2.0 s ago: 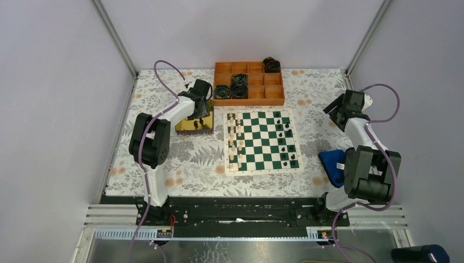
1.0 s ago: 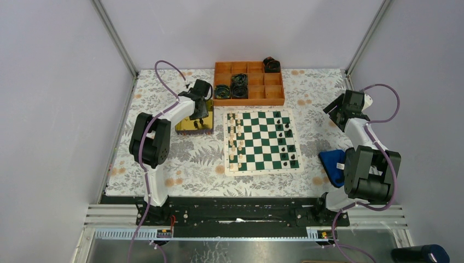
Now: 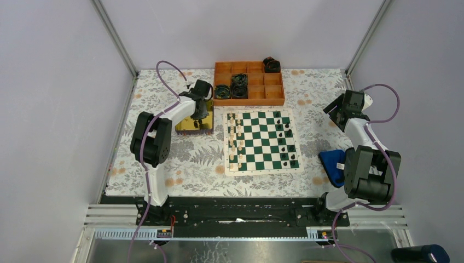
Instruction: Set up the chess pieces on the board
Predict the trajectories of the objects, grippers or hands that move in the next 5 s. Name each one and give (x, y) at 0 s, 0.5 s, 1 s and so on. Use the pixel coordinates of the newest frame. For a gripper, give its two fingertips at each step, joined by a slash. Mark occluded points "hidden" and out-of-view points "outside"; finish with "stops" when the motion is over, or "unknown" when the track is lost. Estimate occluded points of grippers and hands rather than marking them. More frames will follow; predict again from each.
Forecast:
left gripper: (199, 121)/(203, 120) (206, 113)/(210, 112) (237, 117)/(241, 116) (275, 135)/(278, 136) (284, 139)/(287, 140) (286, 139)/(290, 140) (287, 140)/(291, 141) stops

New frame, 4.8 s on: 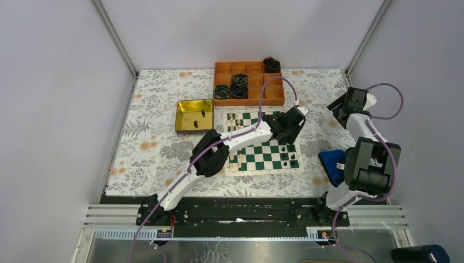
left gripper: (285, 142)/(293, 144) (286, 136)/(297, 139) (222, 118)/(249, 116) (167, 106)/(206, 98) (154, 117)/(190, 105) (154, 123)/(189, 109) stops
right gripper: (328, 108)/(344, 128) (328, 105)/(345, 125) (276, 97)/(290, 107) (228, 95)/(239, 97) (202, 115)/(210, 117) (194, 119)/(202, 122) (192, 118)/(201, 122) (192, 121)/(201, 123) stops

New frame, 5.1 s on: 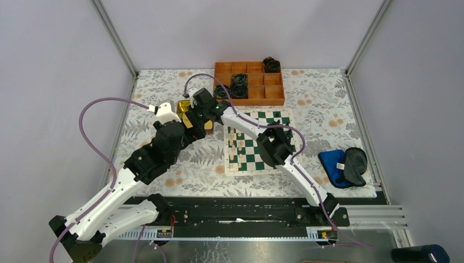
black chess piece: hidden hidden hidden hidden hidden (260, 100) (260, 111) stops
left gripper: (155, 124)/(188, 111) (154, 124)/(187, 112) (154, 124)/(186, 112) (155, 124)/(188, 112) (157, 124)/(189, 112) (160, 124)/(192, 113) (161, 124)/(193, 114) (163, 124)/(196, 115) (166, 124)/(198, 115) (167, 122)/(200, 114) (169, 121)/(201, 113)
right gripper: (193, 124)/(199, 124) (194, 124)/(198, 124) (194, 124)/(198, 124) (194, 118)/(199, 119) (222, 112)/(226, 114) (270, 108)/(275, 108) (279, 111)/(284, 111) (270, 106)/(279, 107) (257, 106)/(268, 105) stops

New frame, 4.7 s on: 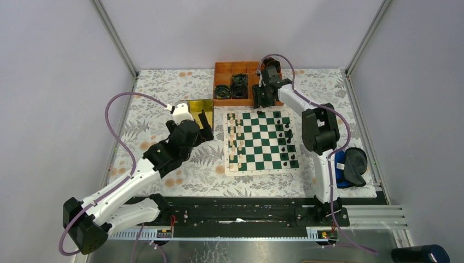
right gripper: (254, 108)/(265, 107) (254, 107)/(264, 107) (254, 109)/(264, 109) (255, 111)/(264, 112) (255, 112)/(264, 113) (256, 115)/(264, 115) (255, 119)/(262, 118) (250, 123)/(257, 120) (248, 125)/(255, 122) (247, 126)/(254, 124) (246, 128)/(253, 125)

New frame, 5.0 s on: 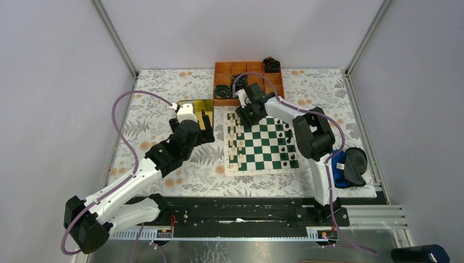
right gripper: (246, 129)/(253, 125) (243, 116)/(253, 115) (241, 109)/(252, 111) (241, 121)/(253, 124) (244, 122)/(253, 125) (245, 120)/(254, 124) (245, 119)/(254, 124) (246, 120)/(253, 124) stops

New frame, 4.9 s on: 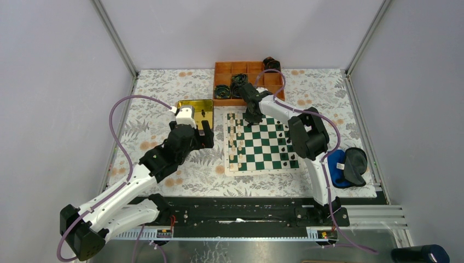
black chess piece: (250, 124) hidden hidden hidden hidden hidden (308, 104) (317, 97) hidden (327, 96) (327, 96)
left gripper: (172, 122)/(205, 121) (172, 122)/(205, 121) (173, 122)/(205, 121) (173, 122)/(206, 121) (175, 123)/(207, 121) (179, 122)/(211, 122) (181, 121)/(213, 121) (181, 120)/(214, 120) (183, 118)/(215, 118) (185, 116)/(216, 116) (184, 115)/(215, 114)
right gripper: (248, 123)/(252, 124) (253, 116)/(257, 118) (259, 111)/(263, 113) (264, 120)/(268, 122) (269, 128)/(274, 129) (272, 126)/(278, 127) (270, 120)/(277, 122) (284, 107)/(290, 110) (308, 87)/(316, 95) (321, 83)/(331, 97) (321, 85)/(332, 96)

